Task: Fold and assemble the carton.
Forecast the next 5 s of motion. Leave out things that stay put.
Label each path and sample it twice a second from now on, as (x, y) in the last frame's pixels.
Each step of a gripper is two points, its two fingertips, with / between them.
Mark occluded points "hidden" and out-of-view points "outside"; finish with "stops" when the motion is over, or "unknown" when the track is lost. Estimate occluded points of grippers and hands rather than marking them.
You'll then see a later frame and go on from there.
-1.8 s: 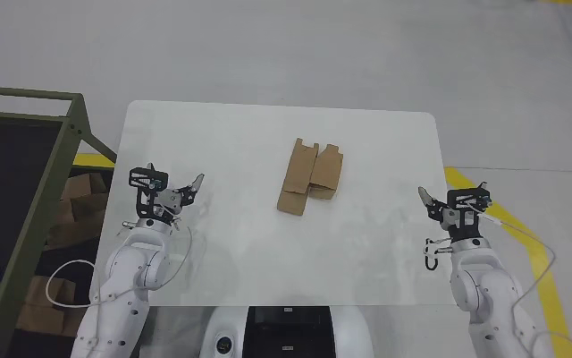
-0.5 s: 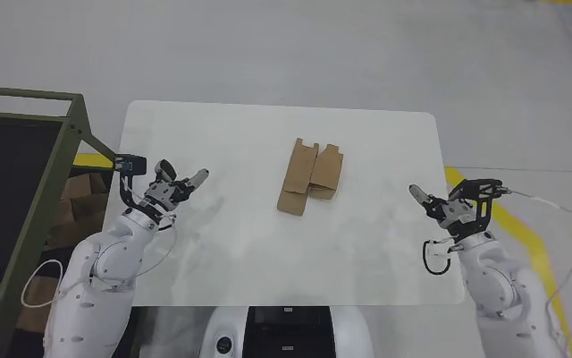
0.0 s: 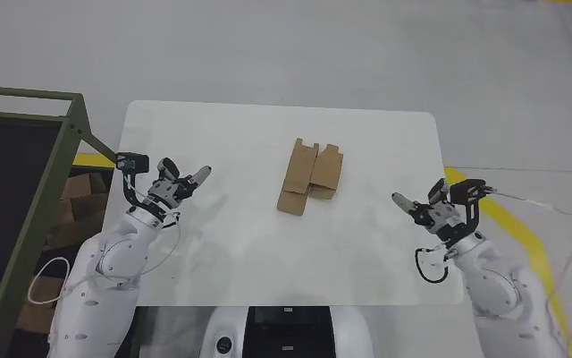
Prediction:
brown cardboard carton: (309, 175) (309, 175) (309, 175) (309, 175) (309, 175) (308, 175) (305, 174) (303, 173) (303, 174) (303, 179) (302, 186)
robot's left gripper: (172, 163)/(212, 170) (172, 160)/(211, 167) (177, 161)/(216, 169) (179, 161)/(217, 168) (179, 161)/(217, 168) (179, 161)/(217, 168) (179, 161)/(217, 168) (179, 161)/(217, 168) (179, 161)/(217, 168) (184, 163)/(221, 171) (195, 168)/(228, 180)
robot's right gripper: (390, 196)/(430, 182) (381, 193)/(413, 189) (336, 205)/(354, 206) (337, 170)/(346, 183) (333, 167)/(338, 179) (329, 168)/(331, 181) (322, 169)/(325, 177) (322, 172)/(322, 172) (323, 175)/(323, 175) (322, 178)/(322, 178) (322, 188)/(322, 187)

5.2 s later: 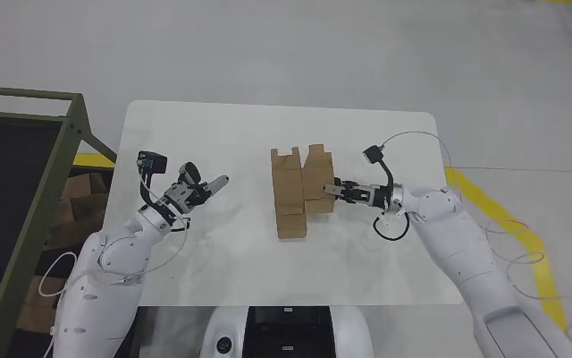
brown cardboard carton: (301, 189) (299, 190) (296, 192) (291, 193) (287, 194) (286, 193) (284, 179) (280, 167) (280, 161) (277, 153) (275, 148)
robot's left gripper: (195, 168)/(228, 180) (216, 171)/(241, 189) (242, 176)/(253, 198) (245, 177)/(255, 199) (261, 181)/(266, 201) (271, 190)/(272, 190) (269, 174)/(269, 174) (263, 163)/(263, 163) (266, 162)/(266, 162) (261, 155)/(261, 155) (258, 152)/(258, 152)
robot's right gripper: (322, 187)/(322, 187) (318, 191)/(318, 191) (322, 194)/(322, 194) (320, 194)/(319, 194) (311, 199)/(311, 198) (310, 195)/(310, 195) (317, 195)/(315, 182) (340, 200)/(330, 171) (334, 204)/(326, 174) (346, 199)/(338, 165) (346, 199)/(338, 165)

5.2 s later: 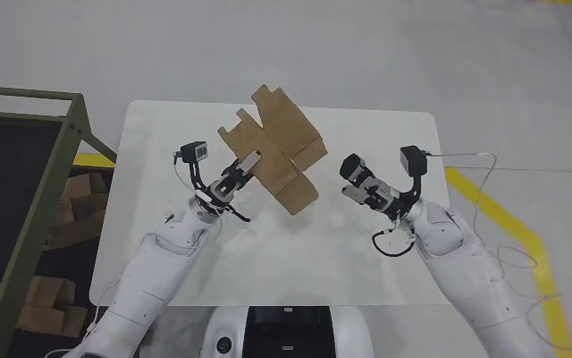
brown cardboard carton: (275, 148) (270, 129) (277, 120) (280, 121) (290, 139) (300, 157) (302, 183) (299, 211) (302, 232) (303, 251) (304, 251)
robot's left gripper: (260, 152)/(259, 152) (253, 137)/(253, 137) (260, 131)/(259, 131) (262, 130)/(262, 130) (254, 130)/(240, 138) (217, 128)/(194, 145) (227, 136)/(207, 155) (235, 143)/(213, 162) (243, 161)/(228, 185) (251, 194)/(242, 215) (251, 194)/(241, 215)
robot's right gripper: (344, 192)/(340, 161) (337, 179)/(331, 151) (309, 184)/(310, 156) (309, 158)/(309, 157) (322, 150)/(323, 149) (336, 166)/(336, 165) (334, 203)/(335, 203) (332, 210)/(332, 210) (329, 229)/(330, 229) (328, 244)/(328, 244) (328, 243)/(328, 243)

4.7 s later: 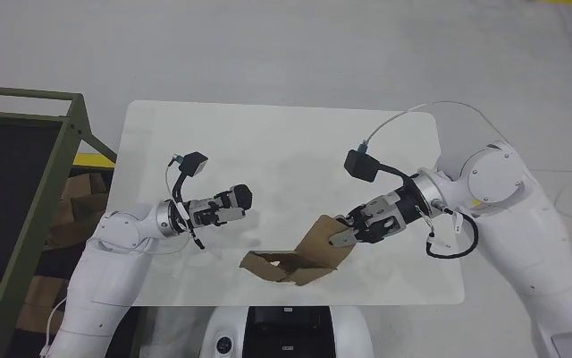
brown cardboard carton: (302, 256) (305, 248) (307, 240) (310, 242) (310, 244) (305, 217) (298, 180) (301, 177) (303, 168) (293, 156) (292, 155)
robot's left gripper: (251, 194)/(242, 215) (256, 197)/(248, 224) (260, 199)/(252, 250) (266, 214)/(255, 267) (275, 239)/(272, 256) (275, 239)/(275, 240) (268, 201)/(268, 201) (274, 199)/(274, 199) (278, 193)/(278, 194) (270, 182)/(270, 182) (268, 180)/(268, 180)
robot's right gripper: (328, 243)/(328, 243) (329, 236)/(329, 236) (335, 220)/(334, 220) (335, 223)/(335, 223) (335, 221)/(335, 221) (341, 209)/(340, 208) (367, 193)/(338, 173) (362, 196)/(333, 175) (366, 186)/(329, 168) (364, 189)/(318, 171) (336, 172)/(318, 157)

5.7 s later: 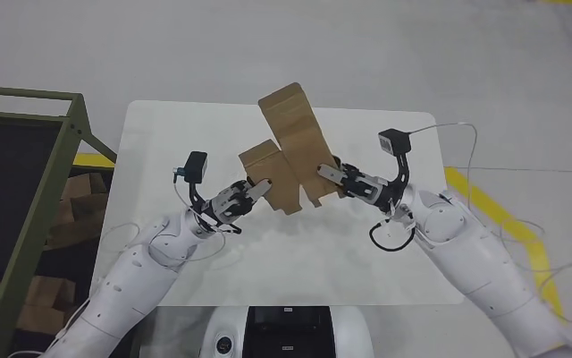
brown cardboard carton: (291, 152) (295, 156) (296, 178) (289, 184) (286, 187) (282, 191) (282, 190) (282, 189) (278, 183) (282, 177) (287, 170)
robot's left gripper: (270, 180)/(270, 180) (249, 155)/(248, 173) (244, 154)/(231, 186) (249, 151)/(234, 179) (265, 150)/(251, 172) (270, 155)/(264, 166) (269, 160)/(267, 164) (269, 162)/(269, 162) (266, 159)/(265, 160) (265, 157)/(265, 157) (273, 151)/(273, 151)
robot's right gripper: (317, 167)/(316, 166) (321, 170)/(320, 170) (325, 186)/(325, 186) (315, 196)/(315, 196) (310, 198)/(310, 198) (308, 199)/(308, 199) (307, 199)/(307, 199) (308, 197)/(308, 197) (321, 197)/(328, 166) (324, 200)/(335, 164) (315, 202)/(341, 154)

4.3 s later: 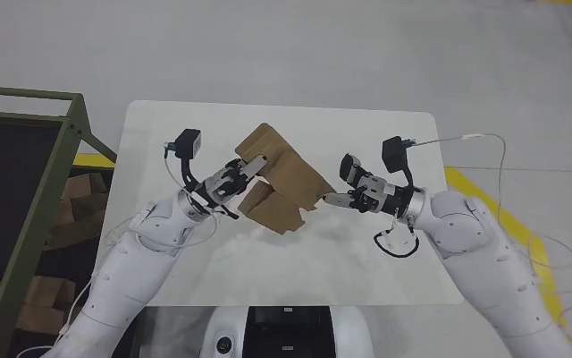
brown cardboard carton: (280, 179) (285, 173) (290, 166) (290, 162) stops
robot's left gripper: (266, 157)/(266, 157) (267, 155)/(267, 156) (276, 143)/(276, 143) (283, 143)/(283, 143) stops
robot's right gripper: (324, 200)/(335, 163) (323, 200)/(336, 161) (315, 196)/(354, 149) (302, 211)/(342, 155) (298, 222)/(338, 164) (294, 223)/(336, 165) (288, 227)/(328, 170) (281, 223)/(320, 168) (277, 220)/(316, 167) (281, 213)/(324, 165) (284, 204)/(333, 160)

